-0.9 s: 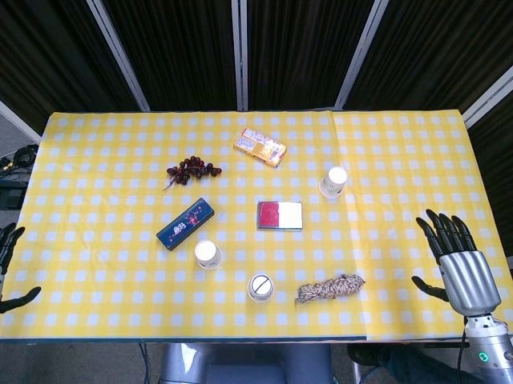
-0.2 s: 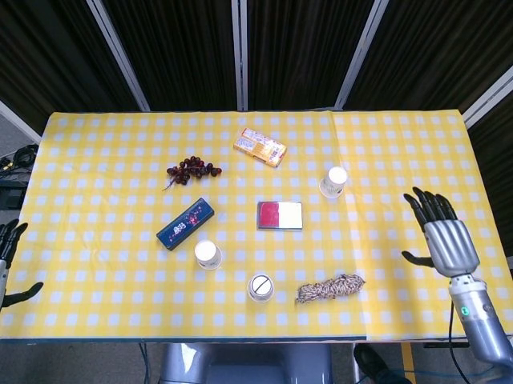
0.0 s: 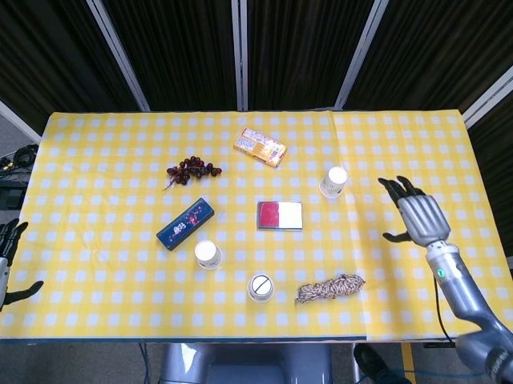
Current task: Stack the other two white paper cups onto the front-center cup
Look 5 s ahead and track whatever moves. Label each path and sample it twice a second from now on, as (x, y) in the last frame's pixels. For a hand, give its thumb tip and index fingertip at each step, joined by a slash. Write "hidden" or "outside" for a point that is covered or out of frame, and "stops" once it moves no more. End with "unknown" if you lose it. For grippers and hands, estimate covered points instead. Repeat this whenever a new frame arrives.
white paper cup: (333, 182) (333, 182) (333, 182) (327, 184) (312, 195) (289, 241) (271, 273) (263, 283) (259, 288) stops
left robot hand: (43, 282)/(28, 222) (42, 279)/(26, 220) (40, 278)/(25, 219) (39, 277)/(23, 219) (39, 278)/(23, 219) (38, 277)/(21, 218) (38, 277)/(20, 218) (38, 277)/(19, 218) (36, 277)/(18, 218) (38, 275)/(20, 216) (86, 265)/(84, 209)
right robot hand: (383, 234)/(378, 179) (345, 201)/(341, 154) (339, 192)/(337, 157) (331, 190)/(329, 168) (318, 202)/(313, 179) (299, 248)/(286, 226) (282, 281)/(264, 259) (274, 289)/(255, 269) (281, 297)/(245, 262) (308, 284)/(270, 244) (372, 276)/(359, 223)

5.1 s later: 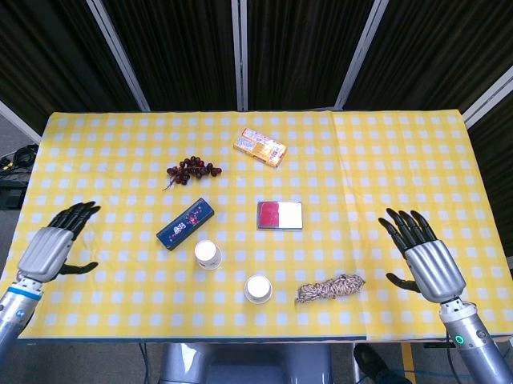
white paper cup: (208, 254) (208, 254) (208, 254) (210, 254) (213, 250) (232, 259) (251, 279) (256, 286) stops
left robot hand: (98, 263)/(100, 207) (166, 256)/(184, 225) (199, 263)/(220, 239) (205, 263)/(220, 247) (208, 259)/(219, 245) (223, 270)/(237, 255) (243, 290)/(257, 277) (247, 297)/(263, 285) (246, 303)/(273, 290) (231, 277)/(268, 243) (147, 242)/(153, 189)
right robot hand: (386, 274)/(379, 219) (399, 274)/(396, 218) (404, 270)/(403, 214) (405, 268)/(405, 212) (405, 268)/(406, 211) (405, 269)/(408, 211) (409, 267)/(412, 210) stops

